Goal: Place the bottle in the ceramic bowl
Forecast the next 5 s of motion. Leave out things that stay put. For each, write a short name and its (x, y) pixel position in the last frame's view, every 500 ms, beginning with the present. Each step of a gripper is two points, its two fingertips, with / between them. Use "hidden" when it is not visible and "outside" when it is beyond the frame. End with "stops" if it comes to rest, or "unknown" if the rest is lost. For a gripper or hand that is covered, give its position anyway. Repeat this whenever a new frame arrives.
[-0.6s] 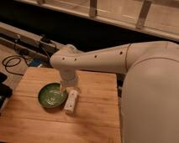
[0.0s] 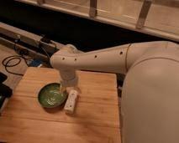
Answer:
robot's right gripper: (63, 94)/(81, 92) (63, 94)/(80, 92) (63, 94)/(80, 92) (63, 94)/(80, 92) (63, 94)/(81, 92) (69, 92)/(86, 91) (70, 92)/(86, 91) (70, 96)/(85, 94) (71, 98)/(86, 97) (69, 99)/(84, 97) (67, 100)/(82, 99)

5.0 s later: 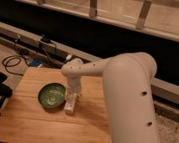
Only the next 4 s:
white plastic bottle: (72, 101) (74, 101) (76, 101) (76, 100) (71, 94) (58, 94) (50, 97) stops
robot's right gripper: (67, 100)/(82, 99) (65, 102)/(80, 101) (70, 104)/(79, 103) (77, 102)/(78, 102) (74, 93)/(75, 93) (61, 92)/(62, 92) (47, 98)/(49, 97) (45, 99)/(53, 96) (39, 101)/(58, 93)

